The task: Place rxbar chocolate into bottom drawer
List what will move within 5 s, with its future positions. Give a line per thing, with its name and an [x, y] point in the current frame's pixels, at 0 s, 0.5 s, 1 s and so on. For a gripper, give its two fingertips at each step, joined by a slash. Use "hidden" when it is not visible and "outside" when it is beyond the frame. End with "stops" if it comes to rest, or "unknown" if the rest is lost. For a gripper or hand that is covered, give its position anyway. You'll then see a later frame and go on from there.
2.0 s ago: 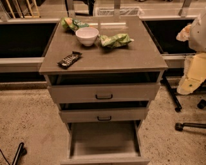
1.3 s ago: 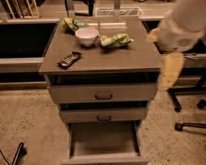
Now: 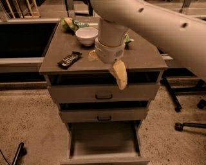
black chocolate rxbar: [70, 60] [70, 60] [70, 60] [70, 60] [70, 60] [70, 60] [70, 60] [70, 60] [70, 60] [75, 62] [88, 68]
yellow two-finger gripper: [89, 60]/[122, 89] [76, 50]/[110, 71] [64, 44]/[98, 61] [59, 48]/[89, 61] [58, 57]/[83, 65] [60, 58]/[82, 65] [62, 57]/[82, 65] [65, 56]/[79, 63] [66, 56]/[77, 63] [71, 58]/[81, 65] [83, 63]/[93, 73]

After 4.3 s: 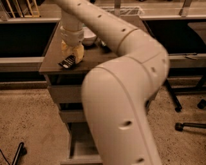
black chocolate rxbar: [71, 60] [84, 66] [96, 72] [103, 77] [102, 87] [104, 99] [108, 102] [111, 108] [113, 116] [114, 121] [116, 125]
yellow two-finger gripper: [67, 56]/[77, 63] [79, 61]/[89, 71] [91, 66]/[101, 79] [98, 71]/[107, 85] [98, 80]/[106, 95] [101, 92]/[107, 107] [104, 96]/[109, 110] [108, 102]/[111, 116] [112, 111]/[113, 124] [113, 116]/[114, 128] [115, 120]/[116, 131]

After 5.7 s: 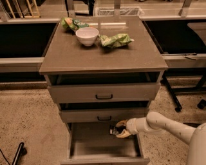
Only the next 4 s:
black chocolate rxbar: [118, 131] [117, 134] [117, 136] [116, 136] [116, 136] [115, 140] [114, 144] stops
yellow two-finger gripper: [116, 126]/[117, 136] [116, 129]/[116, 139] [116, 131]/[116, 141] [115, 131]/[116, 141] [115, 131]/[116, 141] [117, 126]/[116, 144] [118, 121]/[117, 146] [120, 121]/[121, 151] [124, 123]/[126, 155]

